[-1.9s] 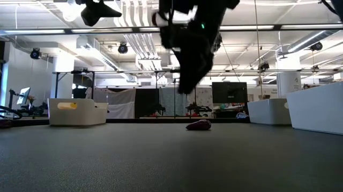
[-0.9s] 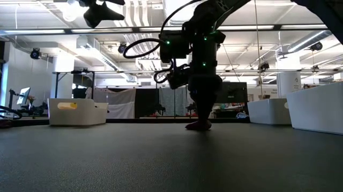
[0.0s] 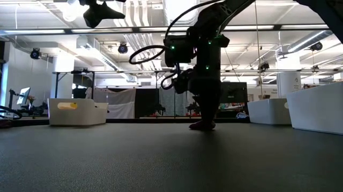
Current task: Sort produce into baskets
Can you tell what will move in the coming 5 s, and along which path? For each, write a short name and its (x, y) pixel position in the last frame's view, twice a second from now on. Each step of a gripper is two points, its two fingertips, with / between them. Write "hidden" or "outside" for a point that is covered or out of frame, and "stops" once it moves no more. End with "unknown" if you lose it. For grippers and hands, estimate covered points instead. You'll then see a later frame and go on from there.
purple sweet potato: (202, 125) (226, 89) (266, 89) hidden hidden hidden hidden hidden hidden hidden hidden
left gripper: (125, 17)/(125, 2) (124, 13)/(121, 0) (127, 11)/(123, 0) (128, 13)/(123, 0) (118, 12)/(115, 0) (79, 45)/(83, 36) (23, 95)/(26, 93) (0, 116)/(0, 116) (0, 119)/(0, 119) (0, 123)/(0, 122) (80, 121)/(82, 119)
right gripper: (207, 129)/(207, 126) (227, 88)/(230, 86) (264, 91)/(270, 89) (271, 112)/(278, 111) (269, 112)/(282, 110) (258, 89)/(271, 89) (235, 48)/(244, 54) (222, 29)/(229, 38) (218, 28)/(224, 38) (214, 27)/(220, 38) (237, 26)/(242, 41)

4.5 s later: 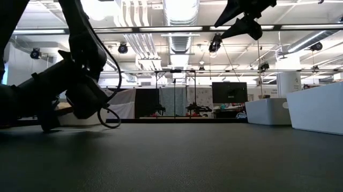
purple sweet potato: hidden hidden hidden (210, 120) (212, 125) (212, 125) (212, 125) (212, 125) (226, 95) (240, 66) hidden
left gripper: (0, 123)/(0, 122) (80, 121)/(82, 119) (160, 119)/(164, 117) (210, 120)/(215, 118) (206, 100)/(211, 95) (186, 61)/(193, 51) (160, 58)/(167, 45) (133, 56)/(141, 40) (112, 62)/(119, 51) (94, 70)/(100, 64) (83, 68)/(89, 62)
right gripper: (214, 27)/(220, 38) (237, 26)/(242, 41) (260, 26)/(264, 44) (272, 25)/(275, 45) (261, 31)/(262, 48) (244, 55)/(244, 65) (231, 88)/(232, 92) (219, 122)/(219, 120) (230, 98)/(232, 95) (246, 72)/(249, 69) (260, 93)/(265, 91)

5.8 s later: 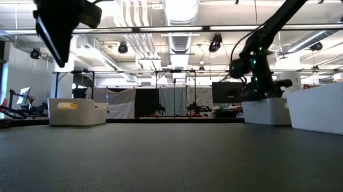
left gripper: (61, 67)/(67, 62) (23, 81)/(27, 79) (4, 110)/(4, 111) (0, 122)/(0, 122) (0, 123)/(0, 123) (0, 120)/(0, 120) (0, 115)/(0, 115) (0, 109)/(0, 109) (0, 110)/(0, 110) (0, 115)/(0, 115) (0, 120)/(0, 120)
right gripper: (263, 114)/(275, 113) (240, 58)/(250, 61) (236, 32)/(244, 41) (234, 29)/(241, 39) (233, 30)/(241, 40) (234, 30)/(241, 40) (235, 30)/(242, 41) (236, 31)/(243, 41) (240, 32)/(246, 42) (245, 34)/(251, 44) (251, 36)/(256, 45)

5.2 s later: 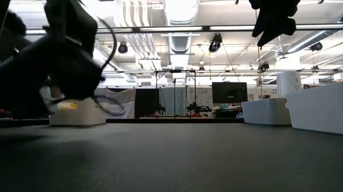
purple sweet potato: hidden hidden hidden hidden hidden (39, 130) (40, 131) (91, 125) (176, 115) (203, 122) (207, 125)
left gripper: (0, 122)/(0, 122) (0, 119)/(0, 119) (0, 126)/(0, 126) (7, 125)/(11, 125) (15, 121)/(25, 122) (24, 117)/(39, 119) (27, 135)/(55, 135) (83, 132)/(97, 130) (172, 120)/(180, 119) (192, 126)/(202, 127) (160, 101)/(167, 100)
right gripper: (253, 36)/(258, 46) (253, 36)/(258, 46) (253, 36)/(259, 46) (253, 36)/(259, 46) (253, 36)/(259, 46) (253, 36)/(259, 46) (253, 36)/(259, 46) (253, 31)/(259, 43) (268, 31)/(269, 46) (266, 48)/(267, 76) (229, 88)/(233, 98)

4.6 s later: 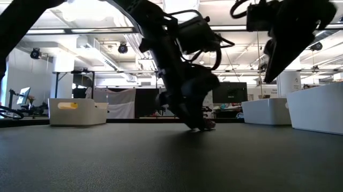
purple sweet potato: (206, 125) (207, 125) (207, 125) (208, 125) (208, 106) (246, 72) hidden hidden hidden hidden hidden
left gripper: (192, 129)/(203, 130) (152, 94)/(158, 93) (113, 91)/(120, 86) (89, 92)/(96, 84) (84, 95)/(91, 89) (79, 96)/(85, 90) (83, 95)/(89, 88) (50, 84)/(55, 81) outside outside outside
right gripper: (264, 52)/(266, 83) (220, 97)/(225, 101) (209, 117)/(214, 116) (204, 129)/(207, 125) (205, 109)/(209, 106) (243, 74)/(247, 72) (264, 96)/(269, 96) (263, 115)/(271, 115) (258, 102)/(266, 102) (252, 60)/(262, 62) (250, 43)/(259, 47)

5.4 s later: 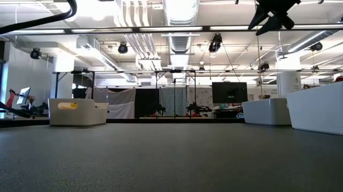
purple sweet potato: hidden hidden (130, 113) (147, 113) (189, 117) (196, 126) (193, 127) (190, 127) (228, 98) (250, 81) hidden
left gripper: outside outside (120, 116)/(129, 115) (139, 117)/(145, 115) (184, 119)/(191, 117) (175, 113)/(181, 109) (137, 101)/(142, 95) (92, 98)/(99, 89) outside outside outside
right gripper: (248, 29)/(256, 35) (238, 19)/(242, 30) (233, 15)/(233, 31) (234, 30)/(234, 47) (235, 48)/(238, 71) (222, 86)/(228, 100) (205, 115)/(209, 117) (189, 132)/(192, 127) (227, 101)/(231, 97) (257, 90)/(262, 88) (269, 102)/(274, 101)

